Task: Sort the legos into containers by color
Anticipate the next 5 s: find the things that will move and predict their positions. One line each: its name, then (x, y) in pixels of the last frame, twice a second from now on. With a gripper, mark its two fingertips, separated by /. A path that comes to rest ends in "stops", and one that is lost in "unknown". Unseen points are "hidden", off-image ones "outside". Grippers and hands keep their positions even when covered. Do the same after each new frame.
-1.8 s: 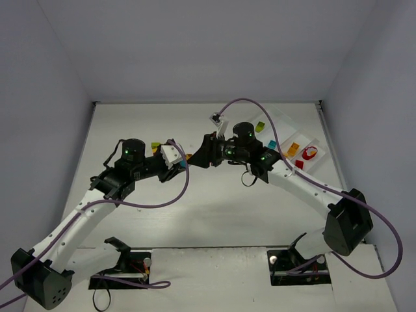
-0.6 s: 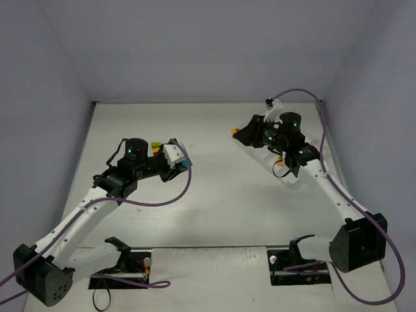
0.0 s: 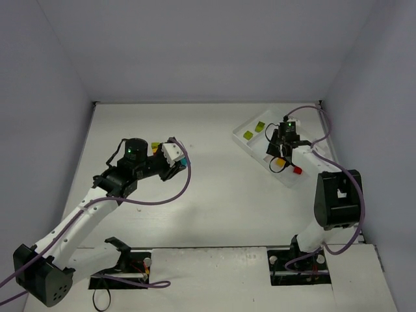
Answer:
small teal brick: (185, 161) (185, 162) (187, 162) (188, 163) (188, 164) (188, 164) (188, 164) (189, 163) (191, 163) (193, 162) (223, 147)
robot's right gripper: (269, 151)/(274, 153) (268, 156)/(276, 159) (248, 143)/(259, 146) (195, 157)/(205, 155) (185, 164)/(193, 162) (186, 164)/(188, 163) (186, 164)/(189, 163) (187, 163)/(189, 163) (187, 162)/(190, 161) (188, 161)/(191, 161) (216, 141)/(219, 141)

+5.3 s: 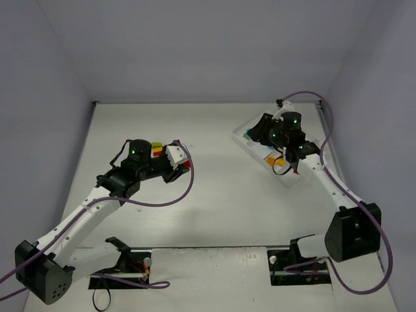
small teal brick: (249, 133) hidden (276, 135) hidden (276, 135) stops
small red brick: (186, 163) (185, 163) (186, 163) (187, 164) (187, 164) hidden hidden hidden hidden (290, 171) (289, 172)
robot's left gripper: (187, 163)/(189, 168) (186, 163)/(189, 168) (187, 163)/(190, 168) (188, 163)/(190, 169) (188, 163)/(190, 169) (189, 165)/(191, 170) (188, 163)/(192, 171) (178, 155)/(190, 167) (152, 146)/(171, 150) (143, 149)/(163, 149) (139, 155)/(159, 152)
robot's right gripper: (248, 133)/(252, 134) (275, 126)/(279, 128) (268, 128)/(280, 132) (212, 143)/(223, 140) (187, 167)/(195, 162) (183, 168)/(189, 164) (186, 165)/(189, 164) (269, 136)/(274, 138) (291, 152)/(296, 155) (287, 167)/(294, 173) (282, 152)/(294, 160)

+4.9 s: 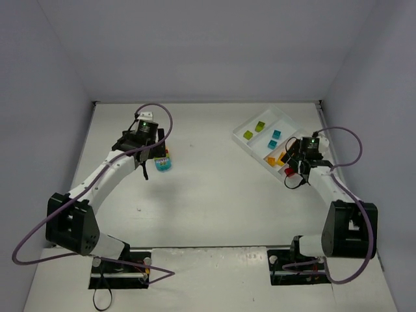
long orange brick: (161, 151) hidden hidden hidden hidden hidden (201, 164) (220, 152) (259, 143) (294, 137) (303, 138)
long red brick: (161, 155) hidden hidden hidden hidden hidden hidden (200, 166) stops
rounded teal printed brick: (163, 165) (163, 165) (163, 165) (163, 171) (181, 169) hidden hidden hidden hidden hidden hidden
robot's left gripper: (139, 153)/(159, 151) (148, 156)/(167, 154) (153, 157)/(171, 154) (157, 160)/(169, 159) (181, 156)/(193, 160) (193, 154)/(200, 166) (195, 160)/(201, 174) stops
robot's right gripper: (284, 160)/(295, 168) (268, 147)/(281, 153) (259, 155)/(272, 159) (257, 155)/(269, 159) (244, 158)/(254, 159) (215, 157)/(224, 154) (197, 166)/(206, 164) (201, 163)/(204, 162) (237, 144)/(240, 144) (288, 141)/(293, 143) (304, 134)/(308, 136)

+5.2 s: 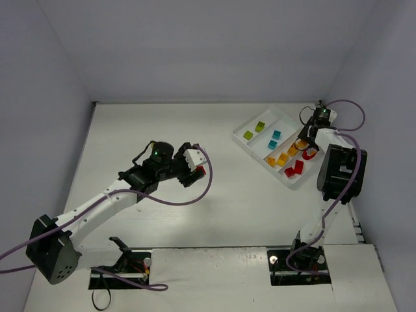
long red brick: (200, 166) (200, 165) (200, 164) (200, 164) (200, 164) (201, 164) (203, 164) (202, 164) (212, 160) (259, 140) (297, 152)
robot's right gripper: (301, 138)/(306, 141) (281, 121)/(295, 127) (208, 152)/(218, 151) (195, 162)/(202, 160) (196, 167)/(198, 166) (196, 166)/(199, 166) (199, 166)/(202, 166) (198, 166)/(201, 166) (202, 165)/(204, 165) (256, 140)/(260, 141) (301, 151)/(306, 154)

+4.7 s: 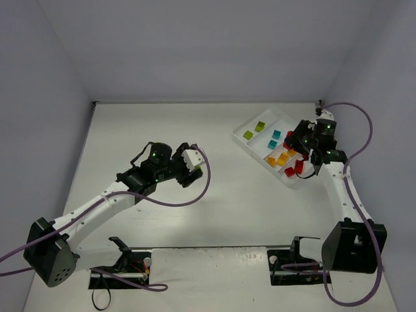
long red brick: (289, 140) (304, 162) hidden hidden hidden (307, 164) stops
long lime green brick: (197, 165) (196, 164) (197, 164) (199, 164) (199, 165) (200, 165) (200, 165) (207, 161) (209, 160) (207, 163) (206, 163)
robot's right gripper: (284, 140)/(289, 142) (302, 157)/(309, 162) (290, 146)/(304, 154) (217, 152)/(228, 152) (196, 165)/(206, 163) (192, 168)/(200, 167) (195, 168)/(198, 167) (208, 159)/(211, 158) (206, 162)/(209, 162) (202, 165)/(205, 165) (202, 165)/(205, 165)

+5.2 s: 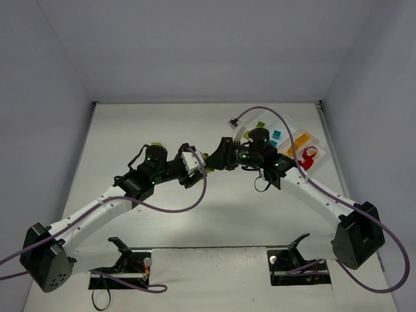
long lime green brick: (207, 163) (227, 148) (255, 122) (252, 125) hidden (251, 126) stops
rounded teal printed brick: (199, 166) (201, 167) (200, 167) (200, 167) (200, 166) (200, 165) (200, 165) (201, 165) (223, 156) (259, 141) (265, 143)
robot's left gripper: (201, 160)/(207, 173) (201, 162)/(207, 175) (199, 161)/(205, 174) (199, 161)/(205, 173) (199, 160)/(205, 173) (198, 157)/(204, 171) (198, 158)/(204, 171) (199, 159)/(205, 172) (192, 151)/(204, 167) (172, 141)/(190, 149) (156, 143)/(175, 145)
robot's right gripper: (203, 165)/(206, 164) (223, 150)/(226, 150) (249, 120)/(254, 121) (247, 119)/(257, 123) (235, 120)/(247, 122) (201, 160)/(211, 156) (196, 169)/(204, 164) (196, 168)/(201, 165) (214, 153)/(218, 152) (258, 140)/(263, 142) (256, 139)/(271, 143)

